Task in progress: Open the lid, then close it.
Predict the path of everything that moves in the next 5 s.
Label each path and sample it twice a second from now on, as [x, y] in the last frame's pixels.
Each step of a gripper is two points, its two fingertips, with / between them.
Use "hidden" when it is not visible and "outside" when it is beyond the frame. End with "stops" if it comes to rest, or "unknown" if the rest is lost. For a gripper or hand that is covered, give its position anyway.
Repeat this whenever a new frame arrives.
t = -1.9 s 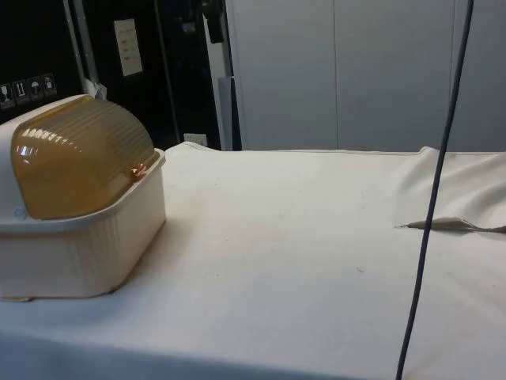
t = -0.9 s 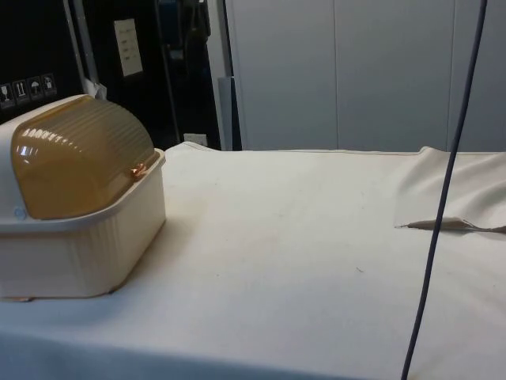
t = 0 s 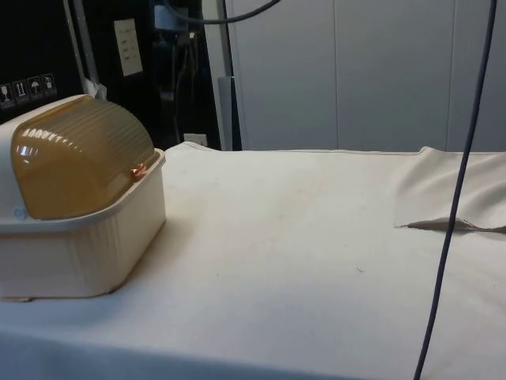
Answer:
black two-finger gripper: [168, 121]/[187, 103] [161, 143]/[180, 123] [157, 158]/[176, 139] [152, 167]/[171, 148] [149, 173]/[168, 154] [149, 175]/[168, 156] [147, 176]/[165, 157] [151, 174]/[159, 167] [151, 176]/[156, 171] [149, 180]/[155, 175] [145, 179]/[150, 174]

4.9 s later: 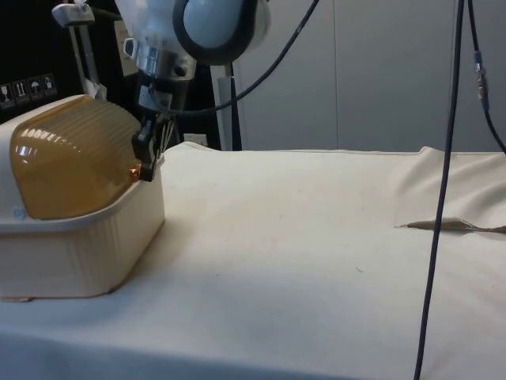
translucent amber box lid: [79, 158] [75, 156] [71, 153] [62, 146] [60, 142] [55, 139] [50, 139] stops
black two-finger gripper: [145, 180]/[151, 175] [141, 175]/[146, 170] [136, 170]/[142, 165] [124, 154]/[130, 150] [111, 142]/[116, 137] [94, 127]/[100, 123] [81, 110]/[86, 106] [74, 89]/[79, 85] [62, 64]/[68, 61] [58, 45]/[63, 42] [62, 44]/[68, 41]

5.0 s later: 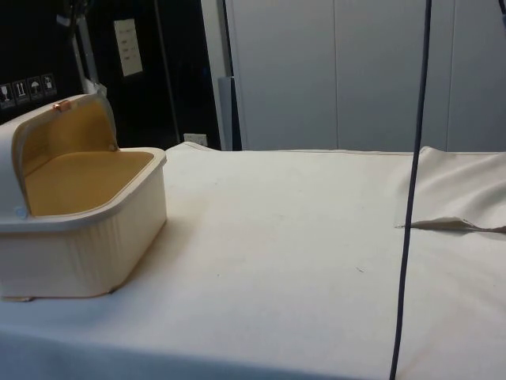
black two-finger gripper: [62, 44]/[68, 41] [51, 45]/[56, 41] [39, 45]/[45, 42] [28, 55]/[34, 51] [28, 71]/[34, 68] [33, 83]/[39, 80] [36, 92]/[41, 88] [41, 99]/[46, 95] [50, 103]/[55, 99] [58, 107]/[63, 103] [64, 109]/[69, 105]

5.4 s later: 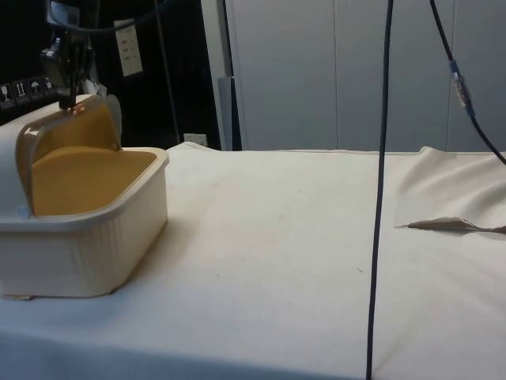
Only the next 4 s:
translucent amber box lid: [55, 138] [56, 138] [57, 139] [60, 141] [64, 145] [73, 153] [80, 158] stops
black two-finger gripper: [66, 109]/[72, 105] [68, 112]/[74, 108] [70, 115]/[76, 111] [80, 121]/[86, 117] [96, 129]/[101, 125] [111, 144]/[116, 140] [127, 156]/[133, 151] [142, 158]/[148, 153] [159, 155]/[164, 151]

